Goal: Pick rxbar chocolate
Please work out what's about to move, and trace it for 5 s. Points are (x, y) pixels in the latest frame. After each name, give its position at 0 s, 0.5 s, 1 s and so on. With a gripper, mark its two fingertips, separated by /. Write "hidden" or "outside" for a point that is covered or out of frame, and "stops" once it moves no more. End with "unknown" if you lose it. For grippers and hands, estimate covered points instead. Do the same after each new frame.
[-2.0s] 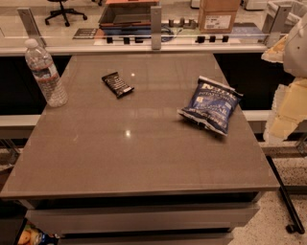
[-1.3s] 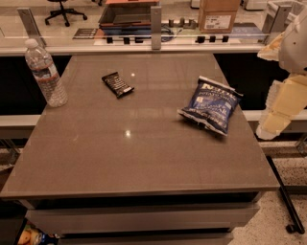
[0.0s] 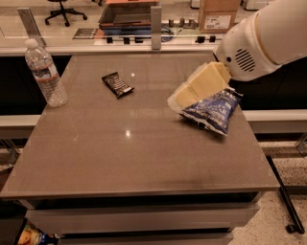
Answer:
robot gripper: (174, 108)/(170, 100) (152, 101)/(150, 94) (143, 98)/(142, 91) (129, 94)/(129, 87) (104, 92)/(106, 84) (86, 93)/(89, 85) (77, 98)/(81, 90) (79, 103)/(83, 95) (82, 101)/(87, 93) (85, 100)/(90, 92) (93, 97)/(99, 89)

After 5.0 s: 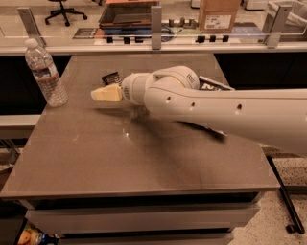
black rxbar chocolate bar: (118, 85) (118, 85) (118, 85) (117, 84) (117, 84) (125, 82) stops
robot gripper: (93, 97)/(99, 89) (98, 96)/(106, 88) (101, 95)/(112, 86) (106, 92)/(117, 85) (112, 89)/(123, 83) (119, 84)/(130, 81) stops

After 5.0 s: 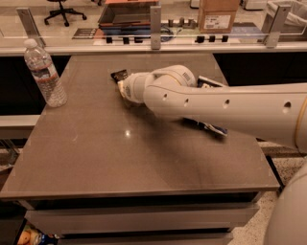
black rxbar chocolate bar: (125, 82) (125, 82) (125, 82) (124, 82) (124, 82) (124, 82) (124, 82) (123, 80) (122, 75) (122, 69) (115, 67)
robot gripper: (119, 84)/(130, 81) (119, 84)/(130, 81) (119, 84)/(130, 81) (119, 84)/(130, 81) (118, 84)/(130, 81) (118, 84)/(130, 81) (118, 84)/(130, 81) (117, 82)/(129, 78) (116, 78)/(128, 74) (116, 72)/(128, 68) (109, 71)/(121, 66)

